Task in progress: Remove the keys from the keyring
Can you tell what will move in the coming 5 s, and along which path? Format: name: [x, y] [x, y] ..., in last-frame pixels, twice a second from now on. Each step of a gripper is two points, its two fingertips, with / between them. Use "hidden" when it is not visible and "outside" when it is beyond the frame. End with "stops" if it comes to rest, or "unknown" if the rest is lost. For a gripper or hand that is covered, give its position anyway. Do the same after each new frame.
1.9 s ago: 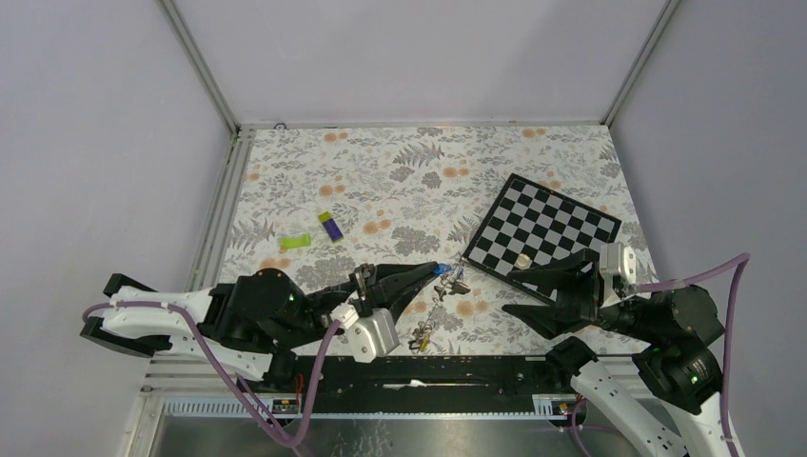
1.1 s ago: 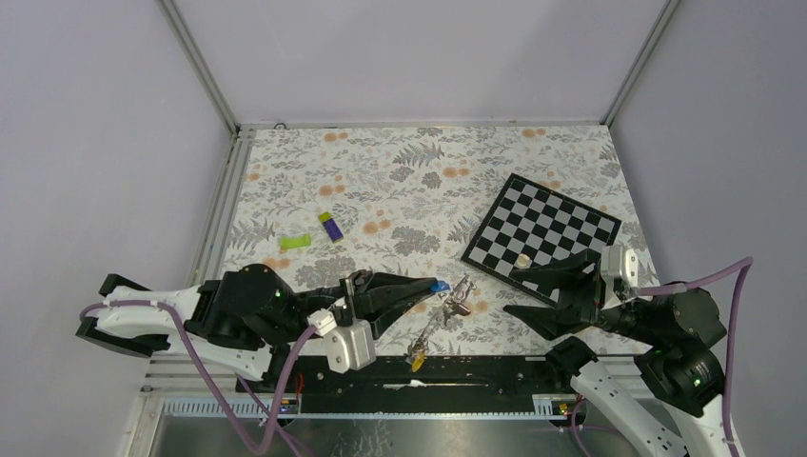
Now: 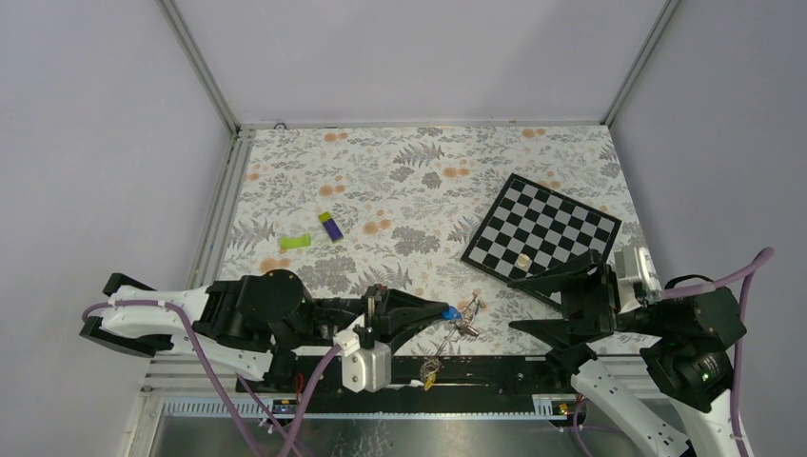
large metal keyring with keys: [451, 337] [451, 344] [450, 347] [448, 345] [452, 348] [455, 347] [460, 348] [466, 348] [474, 327] [482, 304] [487, 299]
robot's left gripper: [451, 315]/[451, 315] [452, 321]/[452, 321] [451, 319]/[451, 319] [453, 320]/[453, 320] [454, 317]/[454, 317] [456, 318]/[456, 318] [460, 319]/[460, 319] [470, 319]/[470, 319] [468, 319]/[468, 319] [448, 312]/[448, 317] [443, 294]/[449, 329]
robot's right gripper: [508, 318]/[507, 280] [499, 316]/[498, 283] [481, 314]/[481, 285] [482, 317]/[478, 284] [478, 316]/[473, 284] [471, 310]/[465, 279] [473, 315]/[465, 283] [471, 315]/[464, 284] [472, 307]/[471, 296] [495, 279]/[498, 266] [505, 269]/[510, 255]

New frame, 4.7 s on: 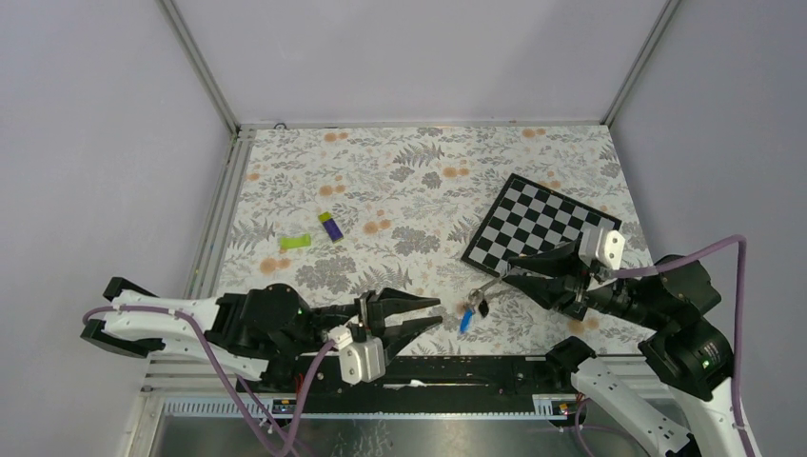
large metal keyring with keys: [485, 293] [488, 305] [488, 313] [486, 318] stops
robot's left gripper: [442, 304]/[444, 320] [444, 274]/[459, 331] [481, 291]/[491, 344] [467, 280]/[480, 319] [483, 290]/[496, 325] [486, 288]/[499, 314] [489, 285]/[501, 309] [498, 299]/[507, 323] [504, 301]/[512, 322] [504, 292]/[514, 313] [505, 289]/[515, 311]
robot's right gripper: [501, 272]/[506, 257] [508, 273]/[513, 258] [505, 281]/[508, 265] [502, 294]/[503, 277] [502, 295]/[503, 278] stops

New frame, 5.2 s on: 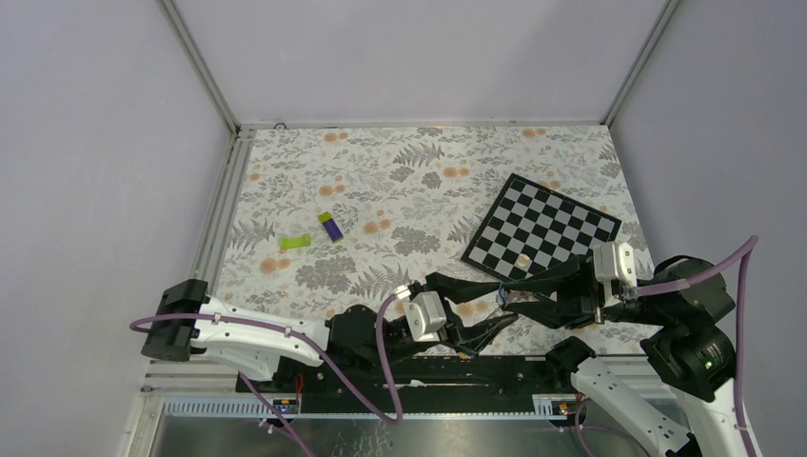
robot's left gripper: [504, 287]/[517, 314] [511, 298]/[515, 308] [510, 304]/[510, 304] [501, 311]/[503, 317] [497, 299]/[503, 317] [506, 298]/[513, 318] [503, 288]/[513, 312] stops

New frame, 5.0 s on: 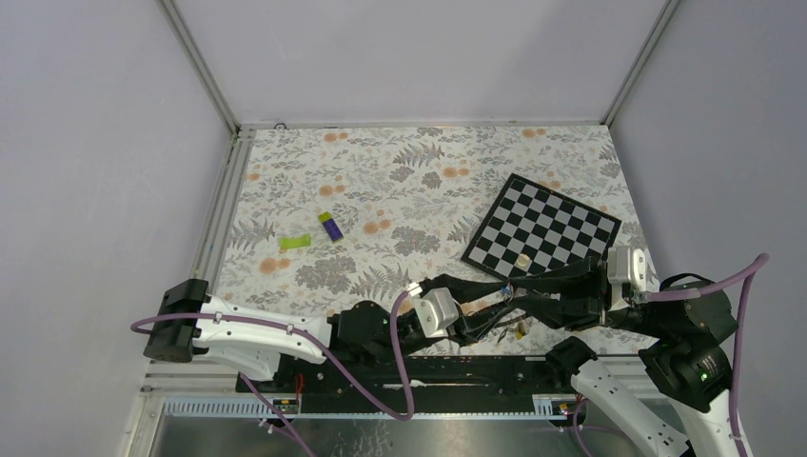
large metal keyring with keys: [494, 318] [489, 316] [484, 316] [472, 326] [433, 341] [408, 341] [405, 331] [413, 324] [422, 318] [429, 314] [430, 313]
robot's left gripper: [509, 286]/[517, 303] [512, 294]/[514, 297] [508, 299]/[508, 300] [497, 312]/[497, 313] [458, 336]/[458, 337] [430, 335]/[430, 335] [427, 332]/[427, 332] [440, 299]/[441, 299] [448, 298]/[448, 298] stops
robot's right gripper: [505, 294]/[507, 278] [505, 292]/[507, 276] [507, 295]/[510, 279] [513, 306]/[521, 271] [493, 259]/[517, 238] [475, 263]/[511, 264] [475, 269]/[508, 264] [466, 302]/[475, 265] [464, 302]/[469, 261] [460, 291]/[468, 255] [459, 286]/[467, 253]

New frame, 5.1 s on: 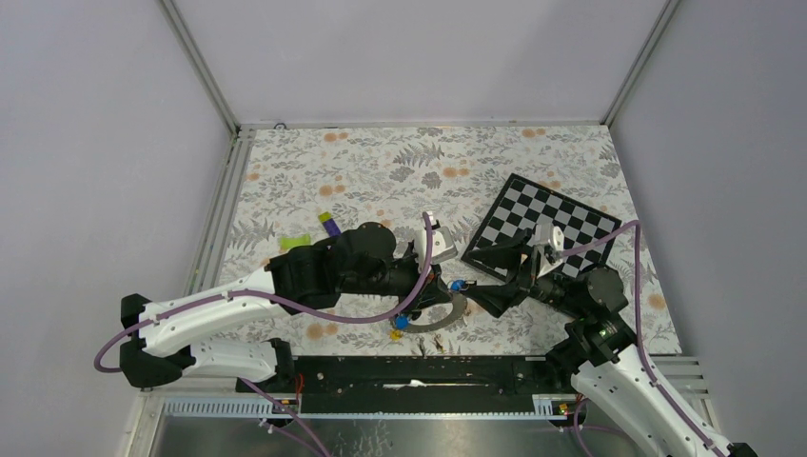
large metal keyring with keys: [430, 313] [434, 312] [435, 312] [437, 312] [443, 308] [445, 307] [445, 307] [442, 310] [438, 315] [443, 311] [456, 299]
robot's left gripper: [454, 298]/[454, 298] [455, 298]/[455, 298] [457, 299]/[457, 299] [458, 298]/[458, 299] [463, 293]/[464, 293] [464, 292]/[464, 293] [463, 295]/[464, 295] [462, 298]/[462, 298] [453, 306]/[453, 306] [453, 300]/[453, 300] [459, 282]/[459, 284]
robot's right gripper: [459, 285]/[467, 253] [461, 288]/[464, 263] [460, 289]/[460, 278] [460, 286]/[460, 285] [467, 279]/[467, 278] [469, 277]/[469, 277] [470, 278]/[470, 277] [471, 276]/[472, 276] [475, 281]/[475, 281] [476, 276]/[476, 276] [474, 258]/[474, 258]

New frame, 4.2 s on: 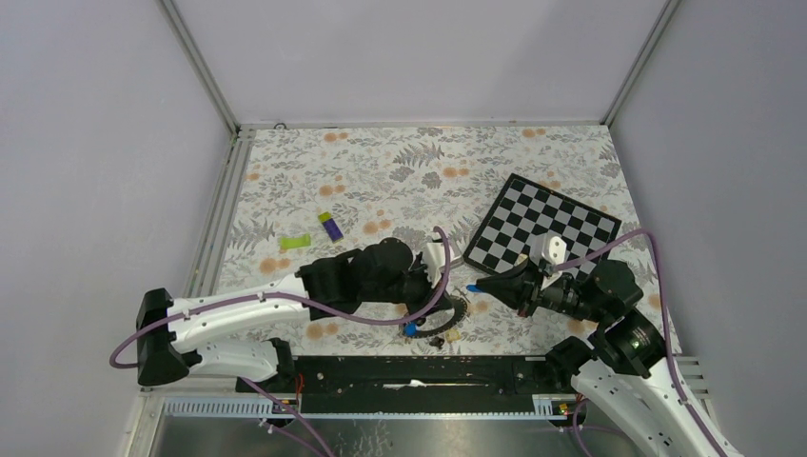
large metal keyring with keys: [436, 317] [449, 305] [461, 293] [474, 282] [464, 284] [461, 286] [473, 287] stops
robot's left gripper: [453, 305]/[453, 305] [459, 291]/[459, 291] [459, 277]/[460, 280] [462, 273]/[464, 278] [466, 280]/[470, 292] [465, 285]/[469, 302] [464, 273]/[470, 290] [471, 277]/[476, 295] [474, 273]/[478, 287] [476, 275]/[479, 284] [479, 278]/[480, 280]
robot's right gripper: [476, 281]/[476, 281] [476, 265]/[476, 265] [475, 256]/[475, 256] stops

